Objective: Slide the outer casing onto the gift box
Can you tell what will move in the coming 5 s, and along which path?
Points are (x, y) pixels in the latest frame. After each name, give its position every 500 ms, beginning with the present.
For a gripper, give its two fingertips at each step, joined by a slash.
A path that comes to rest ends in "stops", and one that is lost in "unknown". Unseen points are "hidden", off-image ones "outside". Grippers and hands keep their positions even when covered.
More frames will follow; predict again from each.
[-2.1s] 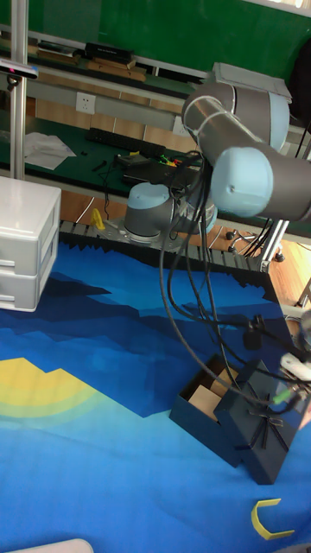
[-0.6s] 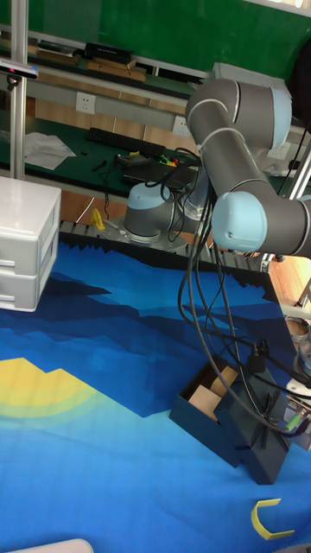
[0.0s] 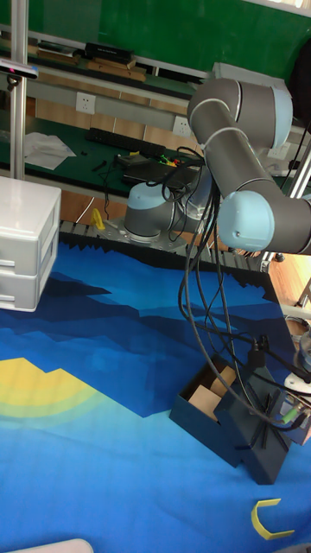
robot gripper: (297, 430)/(301, 432) (298, 428)/(302, 430) (299, 431)/(303, 433) (302, 445)/(306, 447) (299, 453)/(303, 455) (298, 456)/(302, 458) (296, 456)/(300, 458) (295, 455)/(299, 456) (294, 453)/(298, 455) (295, 453)/(299, 455) (300, 457)/(304, 459)

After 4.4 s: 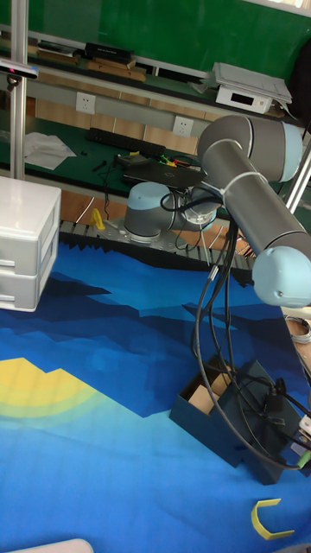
robot gripper: (293, 452)/(297, 454) (299, 456)/(303, 458) (305, 461)/(309, 463) (302, 461)/(306, 463) (299, 461)/(303, 463) (299, 461)/(303, 463) (298, 461)/(302, 463) (294, 458)/(298, 460) (290, 455)/(294, 457) (289, 453)/(293, 455) (288, 450)/(292, 452)

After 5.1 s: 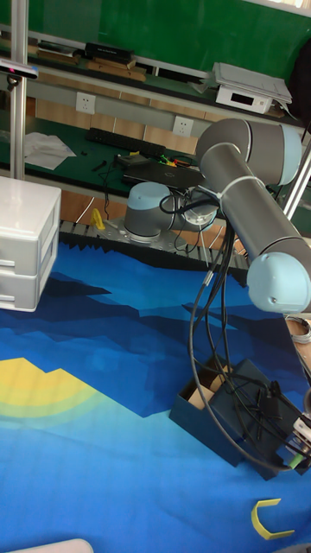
dark blue gift box lid with ribbon bow: (254, 416) (252, 414) (251, 413) (249, 411) (247, 409) (244, 407) (242, 405) (240, 403) (236, 401) (234, 399) (232, 398)
robot gripper: (288, 450)/(292, 452) (286, 448)/(290, 450) (285, 447)/(289, 448) (284, 444)/(288, 446) (283, 441)/(286, 443) (281, 438)/(285, 440) (279, 436)/(283, 438) (277, 433)/(281, 435) (275, 430)/(279, 432) (273, 428)/(277, 430) (272, 426)/(276, 428)

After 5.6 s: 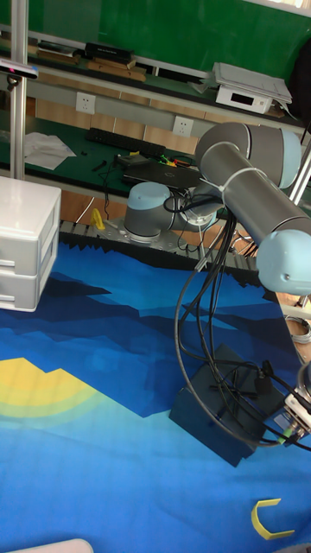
robot gripper: (271, 424)/(275, 426) (271, 423)/(275, 425) (271, 422)/(275, 424) (275, 426)/(278, 428) (272, 427)/(276, 429) (268, 427)/(272, 429) (263, 427)/(267, 429) (264, 426)/(268, 428) (265, 425)/(268, 427) (261, 423)/(265, 425) (255, 421)/(259, 423)

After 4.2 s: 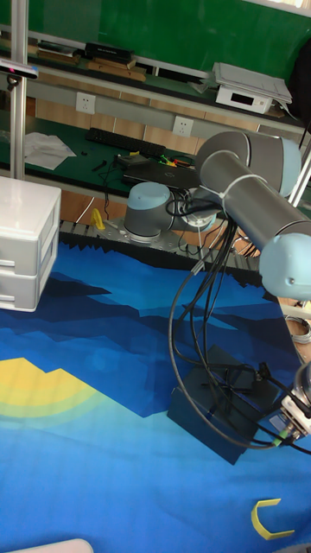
robot gripper: (265, 425)/(269, 427) (259, 422)/(263, 424) (253, 420)/(257, 421) (247, 417)/(251, 419) (237, 408)/(240, 410) (226, 400)/(230, 401) (211, 395)/(215, 397) (193, 394)/(197, 396) (178, 394)/(182, 396) (176, 395)/(180, 397) (173, 396)/(177, 397)

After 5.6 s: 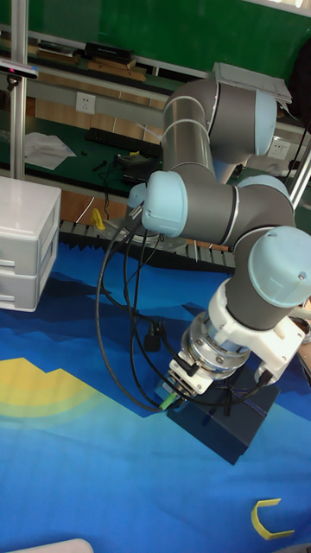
robot gripper: (171, 399)/(174, 401) (171, 402)/(174, 404) (178, 398)/(181, 400) (193, 398)/(197, 400) (236, 416)/(241, 416) (270, 442)/(276, 440) (291, 479)/(297, 477) (302, 498)/(308, 496) (293, 482)/(299, 481) (285, 470)/(292, 469) outside

